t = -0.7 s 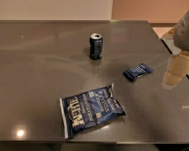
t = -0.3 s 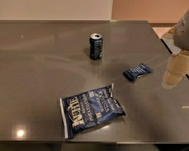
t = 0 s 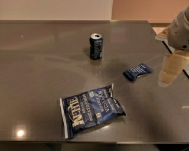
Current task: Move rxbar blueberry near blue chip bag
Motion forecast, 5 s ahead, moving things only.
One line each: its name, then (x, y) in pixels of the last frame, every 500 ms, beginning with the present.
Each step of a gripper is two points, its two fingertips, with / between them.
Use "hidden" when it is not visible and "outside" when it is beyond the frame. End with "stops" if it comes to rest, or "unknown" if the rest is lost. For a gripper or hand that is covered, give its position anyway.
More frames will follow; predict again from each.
blue RXBAR snack bar: (138, 72) (138, 72) (138, 72) (138, 72) (138, 72) (138, 72) (138, 72) (139, 73) (140, 74) (143, 72) (135, 81)
robot gripper: (156, 38)/(162, 85) (149, 42)/(159, 84) (143, 45)/(155, 84) (136, 48)/(151, 83) (131, 51)/(146, 82) (131, 55)/(145, 83) (130, 59)/(143, 84) (132, 68)/(139, 79) (134, 68)/(140, 78) (138, 66)/(143, 75) (139, 69)/(143, 75)

